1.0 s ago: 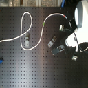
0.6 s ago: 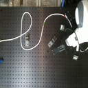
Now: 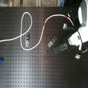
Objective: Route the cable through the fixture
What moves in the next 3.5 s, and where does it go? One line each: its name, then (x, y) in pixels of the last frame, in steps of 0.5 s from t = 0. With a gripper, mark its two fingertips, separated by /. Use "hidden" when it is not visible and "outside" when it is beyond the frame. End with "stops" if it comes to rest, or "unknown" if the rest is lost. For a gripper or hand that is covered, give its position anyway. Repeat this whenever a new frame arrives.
white cable with red and green tape: (37, 29) (36, 29) (36, 29) (36, 29) (36, 29) (36, 29) (35, 29) (35, 28)
robot's right gripper: (76, 35)/(77, 35) (75, 33)/(76, 33) (75, 33)/(75, 33) (71, 34)/(72, 34) (72, 34)/(73, 34) (73, 34)/(73, 33) (72, 32)/(73, 31) (68, 35)/(69, 34)

